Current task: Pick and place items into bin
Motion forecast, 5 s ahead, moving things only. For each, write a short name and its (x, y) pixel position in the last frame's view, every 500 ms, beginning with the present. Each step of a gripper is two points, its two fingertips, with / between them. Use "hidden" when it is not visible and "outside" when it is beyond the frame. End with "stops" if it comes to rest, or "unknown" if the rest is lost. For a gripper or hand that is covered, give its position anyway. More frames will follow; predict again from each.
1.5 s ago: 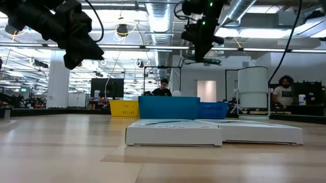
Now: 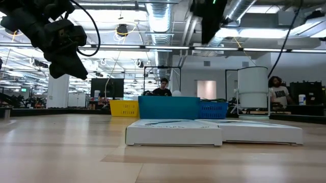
white and green Acer box: (249, 131) (249, 131) (249, 131) (249, 131) (249, 131) (249, 131) (249, 131) (249, 131) (249, 131) (247, 127) (241, 107)
white and green Acer box: (173, 132) (173, 132) (173, 132) (173, 132) (173, 132) (173, 132) (173, 132) (173, 132) (173, 132) (177, 132) (198, 132)
robot's left gripper: (86, 78)/(87, 75) (86, 78)/(87, 75) (87, 78)/(88, 75) (108, 43)/(106, 40) (103, 42)/(101, 38) (91, 71)/(89, 67) (94, 110)/(91, 108) (109, 127)/(104, 124) (114, 122)/(108, 120) (113, 136)/(109, 135) (148, 138)/(143, 137)
robot's right gripper: (203, 46)/(205, 46) (217, 32)/(221, 33) (218, 63)/(221, 62) (224, 71)/(225, 69) (227, 71)/(228, 69) (277, 95)/(274, 93) (300, 110)/(293, 108) (305, 118)/(294, 117) (302, 147)/(288, 143) (281, 141)/(269, 137) (241, 129)/(233, 127)

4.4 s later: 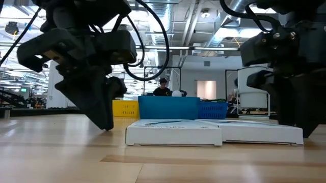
white and green Acer box: (249, 131) (243, 111) (237, 91) (237, 91) (237, 91) (237, 91) (238, 95) (240, 98) (241, 101) (238, 100) (236, 100)
white and green Acer box: (173, 132) (194, 132) (214, 132) (212, 136) stops
robot's left gripper: (109, 131)/(104, 131) (142, 143)/(137, 142) (162, 129)/(158, 128) (149, 134)/(145, 134) (153, 110)/(148, 109) (170, 66)/(165, 69) (189, 60)/(185, 65) (199, 77)/(194, 84) (209, 68)/(200, 84) (210, 65)/(201, 82) (210, 64)/(202, 80)
robot's right gripper: (289, 143)/(276, 139) (249, 134)/(240, 131) (240, 127)/(232, 126) (244, 127)/(235, 126) (245, 128)/(236, 126) (245, 127)/(235, 125) (245, 127)/(235, 125) (247, 127)/(236, 126) (251, 128)/(239, 126) (253, 128)/(241, 126) (254, 129)/(242, 126)

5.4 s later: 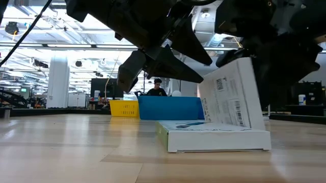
white and green Acer box: (234, 100) (232, 101) (234, 101) (221, 97) (205, 91) (181, 78) (135, 48) (131, 68) (129, 85) (129, 97) hidden
robot's left gripper: (210, 64)/(202, 80) (209, 68)/(199, 85) (212, 71)/(201, 87) (218, 87)/(211, 99) (216, 99)/(213, 104) (170, 65)/(168, 68) (122, 45)/(123, 47) (128, 67)/(129, 67) (125, 83)/(126, 84) (128, 84)/(131, 85) (125, 85)/(130, 87)
robot's right gripper: (250, 112)/(237, 111) (252, 111)/(239, 110) (248, 108)/(235, 108) (247, 108)/(234, 107) (247, 109)/(235, 108) (240, 108)/(230, 106) (233, 107)/(225, 104) (210, 95)/(205, 93) (199, 86)/(196, 84) stops

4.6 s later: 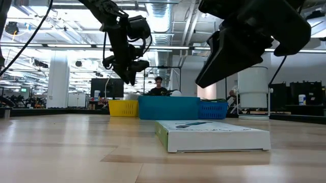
white and green Acer box: (210, 135) (210, 135) (210, 135) (210, 135) (210, 135) (210, 135) (210, 135) (211, 135) (214, 135) (196, 136) (194, 141)
robot's left gripper: (128, 84)/(132, 85) (123, 87)/(128, 89) (114, 89)/(112, 90) (131, 86)/(126, 89) (127, 121)/(123, 130) (141, 122)/(138, 130) (135, 128)/(133, 136) (146, 143)/(148, 152) (149, 142)/(151, 151) (147, 142)/(149, 151) (159, 127)/(161, 135)
robot's right gripper: (199, 85)/(197, 83) (204, 87)/(201, 86) (225, 101)/(220, 98) (261, 104)/(250, 100) (273, 137)/(261, 131) (277, 141)/(263, 136) (272, 138)/(259, 134) (246, 133)/(237, 130) (240, 123)/(231, 123) (229, 158)/(221, 152) (236, 149)/(225, 144)

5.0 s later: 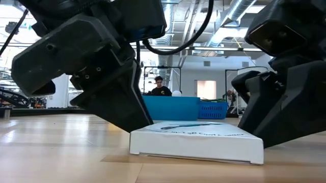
white and green Acer box: (194, 141) (208, 123) (215, 110) (190, 119) (165, 128) (150, 134) (173, 130) (191, 124) (194, 110) (189, 114) (172, 144)
robot's left gripper: (159, 127)/(161, 135) (164, 112)/(166, 119) (192, 64)/(199, 66) (207, 61)/(216, 62) (121, 103)/(119, 111) (120, 129)/(118, 136) (142, 125)/(141, 131) (154, 101)/(155, 105) (164, 85)/(166, 88) (174, 79)/(178, 81) (196, 73)/(202, 73)
robot's right gripper: (236, 149)/(225, 144) (225, 146)/(215, 141) (222, 146)/(213, 141) (211, 140)/(204, 136) (213, 140)/(206, 136) (213, 140)/(206, 137) (214, 140)/(206, 136) (217, 143)/(209, 139) stops

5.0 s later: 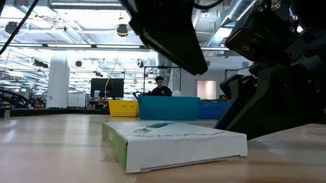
white and green Acer box: (172, 144) (172, 144) (173, 144) (187, 142) (194, 134) (211, 108) (190, 122) (169, 136) (137, 146) (87, 151) (74, 145)
robot's left gripper: (196, 73)/(202, 73) (106, 111)/(103, 115) (103, 139)/(102, 143) (139, 125)/(139, 128) (143, 123)/(144, 126) (170, 75)/(174, 73) (183, 69)/(188, 66) (164, 107)/(167, 108) (107, 120)/(104, 125) (75, 120)/(66, 126) (80, 112)/(75, 120)
robot's right gripper: (217, 145)/(209, 141) (219, 146)/(211, 142) (216, 142)/(207, 138) (215, 142)/(206, 138) (222, 149)/(213, 144) (226, 155)/(217, 149) (227, 155)/(217, 150) (218, 146)/(209, 142) (222, 150)/(212, 145) stops

